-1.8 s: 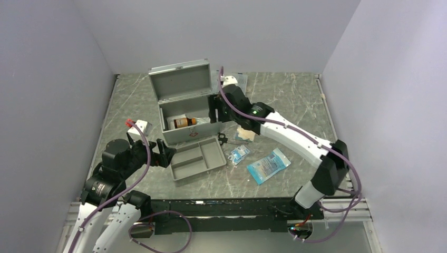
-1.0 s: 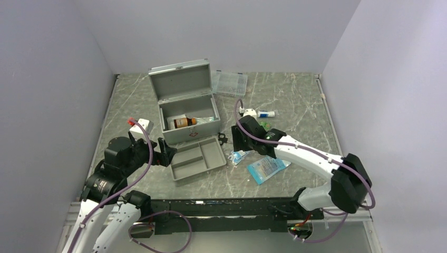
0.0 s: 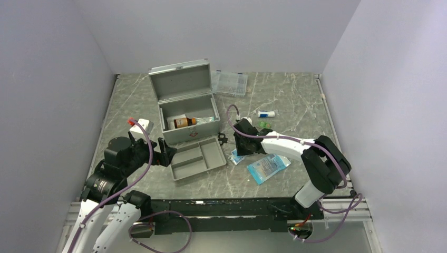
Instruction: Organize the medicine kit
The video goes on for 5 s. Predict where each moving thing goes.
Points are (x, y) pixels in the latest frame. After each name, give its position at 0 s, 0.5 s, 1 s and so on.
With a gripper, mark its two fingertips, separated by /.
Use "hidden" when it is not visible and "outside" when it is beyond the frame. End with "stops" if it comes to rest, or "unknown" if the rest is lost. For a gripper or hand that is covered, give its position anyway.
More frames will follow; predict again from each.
small blue and white packet: (238, 154) (240, 155) (238, 150) (227, 149) (214, 153) stops
robot's right gripper: (238, 153)/(241, 152) (242, 152)/(242, 152) (244, 144)/(244, 144) (228, 143)/(228, 143) (212, 150)/(212, 150) (208, 151)/(208, 151) (211, 151)/(211, 151) (213, 155)/(213, 155) (214, 152)/(216, 149) (210, 144)/(210, 144) (209, 148)/(209, 147)

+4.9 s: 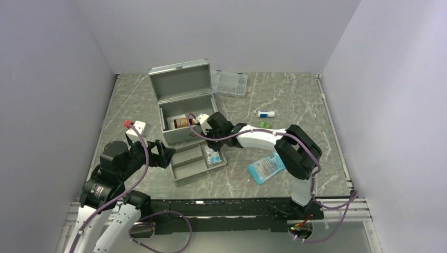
beige bandage packet: hidden hidden hidden (244, 134) (244, 134) (244, 134) (247, 130) hidden (206, 101) (196, 105) (186, 112)
robot's right gripper: (209, 147)/(209, 147) (209, 147)/(209, 147) (213, 131)/(216, 128) (244, 121)/(256, 119) (245, 128)/(256, 129) (242, 129)/(251, 130) (247, 130)/(247, 130) (248, 120)/(249, 120) (223, 102)/(223, 102) (200, 105)/(200, 105) (187, 111)/(187, 111)

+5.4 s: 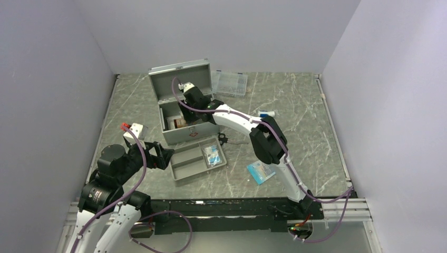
robot's left gripper: (154, 143)/(173, 149) (154, 143)/(173, 149) (154, 143)/(173, 149) (154, 143)/(174, 149) (154, 143)/(174, 149) (154, 143)/(174, 149) (154, 143)/(174, 149) (154, 143)/(174, 149) (154, 143)/(174, 149) (154, 143)/(173, 148) (145, 143)/(166, 146)
robot's right gripper: (185, 119)/(192, 115) (187, 102)/(199, 97) (217, 106)/(234, 102) (253, 113)/(270, 115) (256, 118)/(273, 126) (257, 122)/(273, 130) (257, 123)/(272, 130) (259, 123)/(268, 127) (255, 120)/(266, 123) (232, 135)/(243, 134) (202, 155)/(214, 151)

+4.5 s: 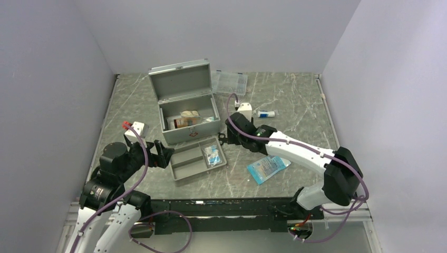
robot's left gripper: (154, 143)/(173, 148) (144, 143)/(165, 146) (138, 144)/(160, 145) (138, 144)/(160, 145) (140, 144)/(161, 145) (160, 143)/(178, 147) (201, 150)/(217, 162) (236, 147)/(249, 162) (258, 154)/(269, 170) (262, 158)/(271, 171) (266, 163)/(268, 165)
robot's right gripper: (231, 136)/(242, 135) (201, 156)/(212, 152) (188, 166)/(199, 161) (187, 172)/(199, 166) (188, 161)/(206, 154) (230, 151)/(250, 149) (257, 148)/(277, 153) (280, 140)/(300, 152) (295, 130)/(312, 145) stops

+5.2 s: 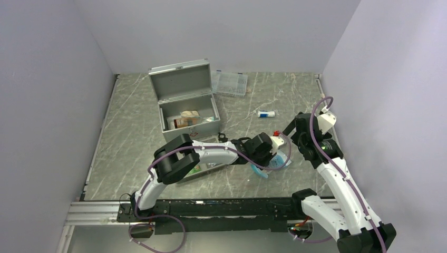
large blue plastic pouch: (270, 164) (262, 161) (243, 139) (217, 117) (203, 113) (194, 114) (190, 116) stops
robot's left gripper: (268, 164)/(268, 164) (258, 162)/(258, 163) (245, 140)/(245, 140) (214, 111)/(214, 111) (199, 106)/(199, 106) (187, 110)/(187, 110) (186, 112)/(186, 112) (180, 105)/(191, 121) (177, 97)/(190, 113) (170, 93)/(189, 105) (162, 115)/(183, 124)
robot's right gripper: (291, 129)/(309, 143) (291, 127)/(308, 141) (290, 120)/(307, 134) (283, 120)/(300, 133) (281, 120)/(298, 132) (280, 120)/(297, 132) (278, 120)/(295, 131) (277, 121)/(294, 132) (275, 119)/(292, 130) (269, 112)/(286, 123) (267, 109)/(279, 121)

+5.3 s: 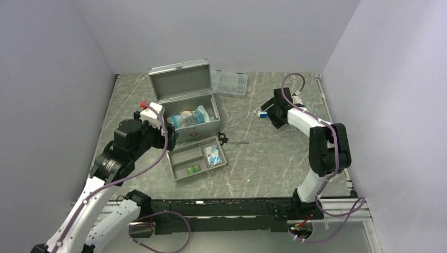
white roll with blue label: (266, 114) (266, 114) (267, 115) (268, 115) (268, 113) (261, 109) (235, 102) (221, 101) (213, 104) (208, 108) (210, 113)
robot's left gripper: (157, 125)/(178, 133) (156, 134)/(176, 142) (157, 135)/(177, 143) (158, 135)/(178, 144) (159, 136)/(178, 144) (157, 136)/(177, 144) (147, 135)/(169, 141) stops
robot's right gripper: (264, 110)/(273, 122) (264, 111)/(269, 123) (265, 111)/(268, 120) (267, 113)/(268, 115) (268, 112)/(270, 113) (260, 110)/(262, 111) (236, 108)/(239, 108) (211, 97)/(213, 96) (206, 103)/(208, 102) (206, 109)/(208, 108) (204, 115)/(211, 110)

